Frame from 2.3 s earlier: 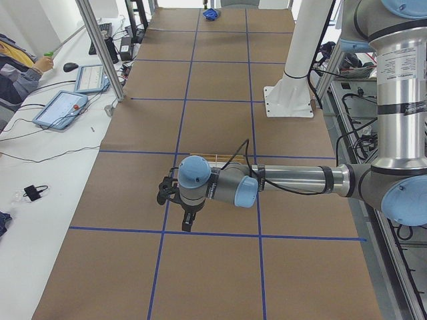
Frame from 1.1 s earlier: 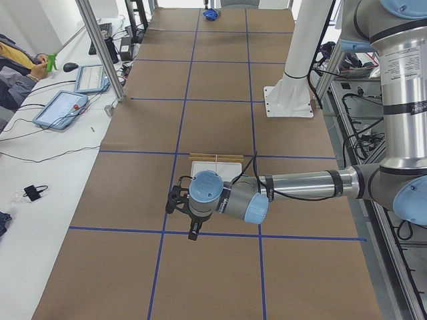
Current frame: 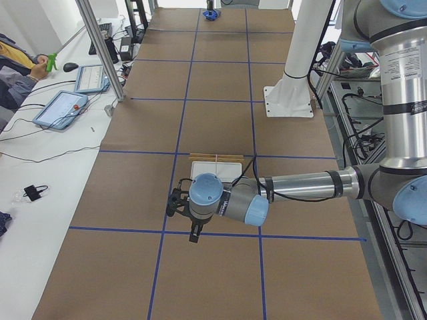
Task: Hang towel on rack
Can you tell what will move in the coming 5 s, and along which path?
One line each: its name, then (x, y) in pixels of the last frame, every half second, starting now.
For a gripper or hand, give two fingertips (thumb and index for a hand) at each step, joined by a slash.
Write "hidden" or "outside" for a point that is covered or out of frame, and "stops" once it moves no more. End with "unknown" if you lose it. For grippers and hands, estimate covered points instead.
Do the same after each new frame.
blue and grey towel: (211, 14) (211, 14) (211, 14) (211, 14) (211, 14) (211, 14) (209, 15) (200, 14) (194, 17) (195, 27) (203, 49)
robot's left gripper: (195, 235)/(202, 212) (195, 236)/(202, 212) (195, 236)/(202, 212) (194, 236)/(201, 213) (193, 236)/(200, 213) (193, 237)/(200, 213) (193, 236)/(200, 213) (193, 235)/(199, 212) (189, 228)/(195, 205) (177, 201)/(181, 179) (173, 166)/(171, 146)
robot's right gripper: (211, 16)/(210, 11) (212, 13)/(211, 8) (213, 10)/(212, 5) (214, 11)/(212, 6) (214, 12)/(214, 6) (215, 13)/(215, 8) (213, 14)/(213, 13) (201, 7)/(201, 7) outside (196, 12)/(196, 12) (202, 31)/(202, 31)

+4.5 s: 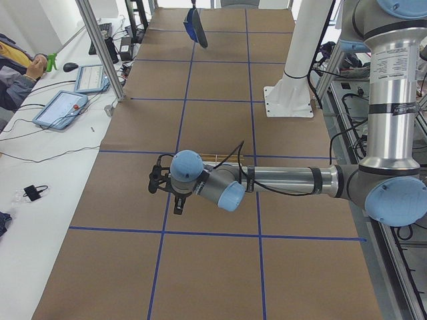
blue and grey towel: (195, 27) (203, 51) (201, 64) (196, 69) (190, 72) (188, 72) (187, 70) (187, 70) (187, 70) (188, 74) (194, 92)
person's left-side hand: (37, 62)/(42, 60) (37, 62)/(43, 61) outside outside outside outside outside outside outside (13, 44)/(10, 39) (23, 51)/(23, 47)
robot's left gripper: (176, 199)/(180, 177) (173, 164)/(171, 143) (176, 136)/(171, 117) (184, 110)/(179, 92) (198, 91)/(186, 78) (199, 85)/(184, 75) (201, 83)/(186, 74) (200, 82)/(186, 74) (197, 80)/(187, 75) (193, 77)/(193, 77) (196, 79)/(195, 79)
robot's right gripper: (196, 14)/(196, 14) (202, 33)/(202, 33) (200, 46)/(200, 46) (196, 53)/(196, 52) (190, 56)/(190, 56) (187, 55)/(187, 55) (185, 53)/(185, 53) (184, 53)/(184, 53) (185, 52)/(185, 52) (186, 52)/(186, 52) (185, 50)/(191, 51)

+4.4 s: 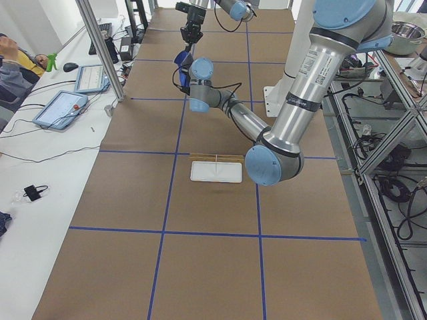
blue and grey towel: (187, 70) (193, 88) (198, 107) (204, 125) (209, 136) (213, 147) (214, 154) (211, 156) (210, 158) stops
person's left-side hand: (11, 43)/(7, 37) (21, 50)/(20, 46) (31, 57)/(33, 54) (40, 64)/(46, 62) (41, 64)/(46, 63) (41, 65)/(47, 63) (41, 65)/(47, 63) (41, 65)/(47, 63) (34, 58)/(38, 56) (22, 47)/(22, 44) (10, 36)/(6, 31)
robot's left gripper: (193, 77)/(192, 77) (195, 78)/(194, 78) (198, 82)/(198, 82) (208, 109)/(208, 109) (214, 127)/(214, 127) (207, 144)/(208, 144) (209, 160)/(209, 159) (210, 166)/(211, 166) (209, 170)/(210, 163) (204, 177)/(207, 156) (187, 193)/(190, 171)
robot's right gripper: (186, 52)/(186, 52) (185, 51)/(188, 52) (186, 43)/(198, 45) (187, 42)/(198, 44) (187, 43)/(198, 45) (187, 44)/(198, 45) (187, 43)/(198, 45) (187, 40)/(197, 41) (187, 40)/(197, 40) (186, 39)/(196, 39) (187, 33)/(196, 32)

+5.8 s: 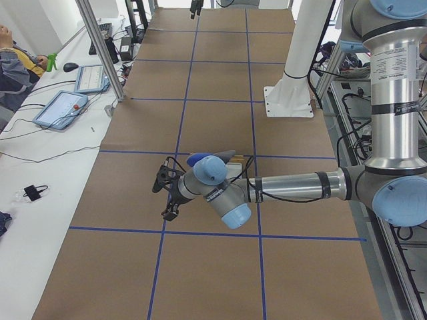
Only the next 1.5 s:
robot's left gripper: (158, 217)/(167, 195) (159, 212)/(168, 191) (171, 215)/(180, 194) (176, 216)/(186, 195)
robot's right gripper: (196, 17)/(201, 13) (208, 15)/(209, 9) (215, 13)/(215, 8) (217, 13)/(216, 8)

